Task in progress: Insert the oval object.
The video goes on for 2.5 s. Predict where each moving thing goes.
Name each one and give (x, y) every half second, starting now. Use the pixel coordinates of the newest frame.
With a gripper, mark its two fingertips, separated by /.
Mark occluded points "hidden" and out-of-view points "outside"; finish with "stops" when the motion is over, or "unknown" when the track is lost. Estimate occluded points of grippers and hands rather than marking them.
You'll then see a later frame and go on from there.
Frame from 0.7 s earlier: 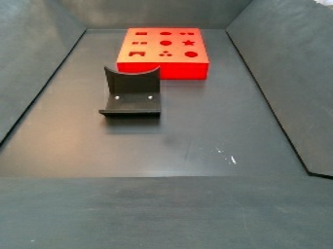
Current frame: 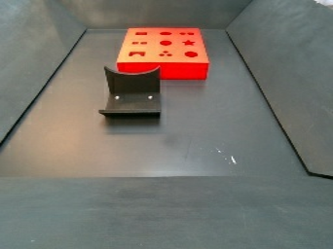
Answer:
yellow oval peg: hidden (159, 1) (161, 7) (163, 14) (164, 19) (165, 23)
robot gripper: outside outside (154, 3)/(169, 2) (156, 6)/(170, 6) (157, 12)/(172, 11) (158, 16)/(172, 15)

